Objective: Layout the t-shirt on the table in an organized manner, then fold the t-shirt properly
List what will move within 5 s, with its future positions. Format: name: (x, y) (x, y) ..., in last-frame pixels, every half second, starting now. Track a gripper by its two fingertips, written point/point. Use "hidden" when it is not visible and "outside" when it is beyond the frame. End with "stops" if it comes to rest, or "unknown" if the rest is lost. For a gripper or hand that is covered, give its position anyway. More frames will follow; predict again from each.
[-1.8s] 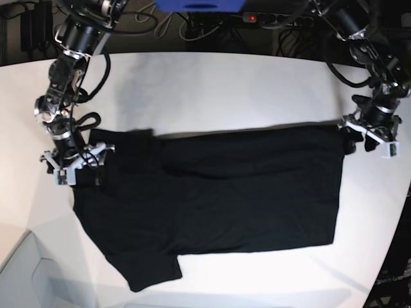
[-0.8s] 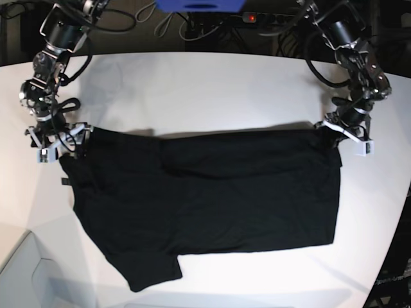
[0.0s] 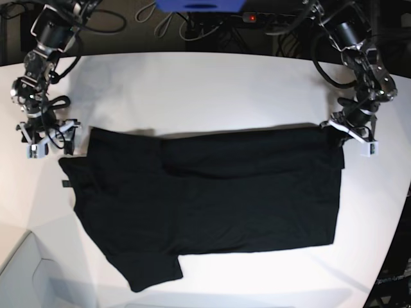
black t-shirt: (202, 196) (202, 196) (204, 196) (207, 196) (211, 196) (211, 196) (211, 195) (210, 182) (211, 189) (210, 155) (211, 137)
robot's left gripper: (333, 146)/(331, 146) (333, 146)/(332, 146) (337, 145)/(335, 145) (337, 144)/(336, 144) (341, 141)/(339, 141) (341, 141)/(340, 141) (342, 141)/(341, 141) (359, 140)/(358, 140) (368, 157)/(367, 157) (366, 110)/(365, 110) (367, 92)/(359, 91)
robot's right gripper: (71, 157)/(50, 156) (104, 146)/(80, 148) (110, 138)/(102, 139) (122, 209)/(121, 210) (123, 218)/(99, 220) (93, 179)/(68, 182) (89, 161)/(69, 163) (77, 153)/(73, 154) (71, 159)/(67, 161) (80, 96)/(76, 98) (76, 85)/(60, 87)

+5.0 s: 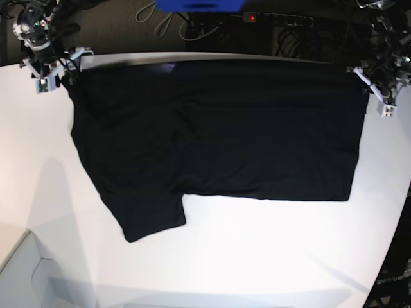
black t-shirt: (211, 137) (207, 135) (207, 135) (207, 135) (207, 135) (207, 135) (207, 134) (208, 132) (209, 123) (208, 111) (207, 106)
robot's left gripper: (367, 92)/(359, 91) (397, 102)/(373, 103) (372, 166)/(347, 165) (337, 192)/(315, 193) (329, 194)/(307, 193) (322, 190)/(322, 190) (322, 189)/(321, 189) (331, 189)/(331, 189) (345, 170)/(345, 170) (350, 136)/(349, 135) (346, 102)/(345, 102)
robot's right gripper: (76, 85)/(60, 87) (60, 101)/(37, 102) (88, 168)/(66, 172) (101, 191)/(83, 191) (106, 192)/(89, 190) (101, 190)/(97, 189) (100, 197)/(98, 197) (88, 194)/(87, 194) (75, 180)/(73, 181) (77, 149)/(75, 149) (83, 129)/(82, 129)

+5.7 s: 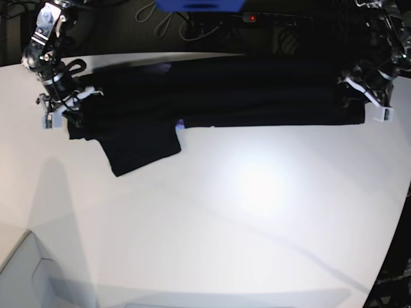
black t-shirt: (207, 99) (204, 106) (201, 113) (200, 115) (200, 115) (201, 114) (202, 111) (205, 108) (211, 107) (216, 107) (220, 107)
robot's left gripper: (352, 106)/(337, 105) (344, 136)/(329, 135) (339, 144)/(325, 143) (338, 143)/(324, 142) (338, 140)/(324, 139) (338, 139)/(324, 138) (339, 138)/(324, 137) (339, 138)/(324, 137) (340, 138)/(319, 136) (354, 128)/(326, 127) (368, 114)/(341, 117)
robot's right gripper: (86, 128)/(84, 128) (80, 127)/(78, 127) (61, 122)/(40, 119) (109, 164)/(86, 167) (116, 172)/(95, 173) (110, 165)/(108, 165) (92, 152)/(90, 152) (73, 118)/(71, 118) (88, 113)/(86, 113) (88, 113)/(87, 113) (102, 116)/(100, 116)

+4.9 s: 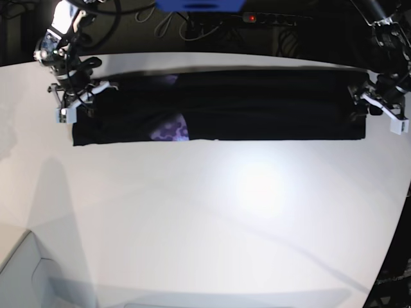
black t-shirt: (220, 107) (223, 107) (223, 107) (216, 109) (191, 119) (187, 119) (184, 120) (183, 121) stops
robot's left gripper: (370, 117)/(343, 120) (366, 107)/(337, 109) (352, 109)/(343, 110) (358, 131)/(355, 131) (267, 131)/(263, 129) (213, 140)/(210, 137) (211, 134)/(208, 131) (215, 169)/(192, 156) (265, 133)/(246, 127) stops
robot's right gripper: (99, 115)/(97, 115) (103, 116)/(101, 116) (103, 117)/(101, 117) (104, 117)/(102, 117) (109, 119)/(107, 119) (110, 119)/(109, 119) (110, 119)/(109, 119) (110, 120)/(109, 120) (113, 120)/(102, 120) (100, 127)/(79, 124) (96, 127)/(77, 123)

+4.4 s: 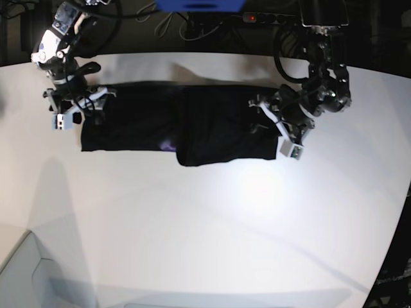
black t-shirt: (182, 121) (182, 123) (184, 123) (188, 126) (203, 126) (220, 125) (223, 126) (230, 129) (239, 131) (233, 130) (227, 131)
robot's left gripper: (264, 133)/(246, 127) (264, 133)/(246, 127) (264, 133)/(246, 127) (264, 133)/(245, 127) (263, 133)/(245, 127) (263, 134)/(245, 128) (318, 127)/(299, 124) (288, 128)/(288, 128) (278, 132)/(278, 132) stops
robot's right gripper: (105, 125)/(82, 124) (96, 128)/(77, 123) (97, 125)/(94, 124) (96, 145)/(92, 145) (179, 142)/(175, 145) (238, 123)/(235, 127) (229, 130)/(226, 133) (241, 143)/(237, 147) (278, 126)/(276, 130) (263, 135)/(260, 140) (271, 128)/(259, 147)

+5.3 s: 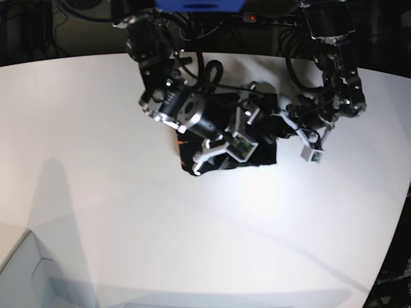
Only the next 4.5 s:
black t-shirt: (227, 131) (231, 132) (235, 133) (236, 133) (236, 133) (234, 133) (226, 135) stops
robot's left gripper: (278, 132)/(278, 132) (309, 127)/(308, 127) (329, 129)/(329, 129) (329, 141)/(303, 141) (292, 132)/(263, 131) (272, 147)/(247, 149) (254, 150)/(248, 150) stops
robot's right gripper: (273, 142)/(258, 163) (234, 130)/(224, 139) (276, 114)/(268, 124) (255, 138)/(234, 157) (219, 141)/(197, 157) (209, 143)/(187, 159) (208, 132)/(186, 148) (205, 149)/(200, 152) (211, 147)/(208, 149) (207, 127)/(203, 129)

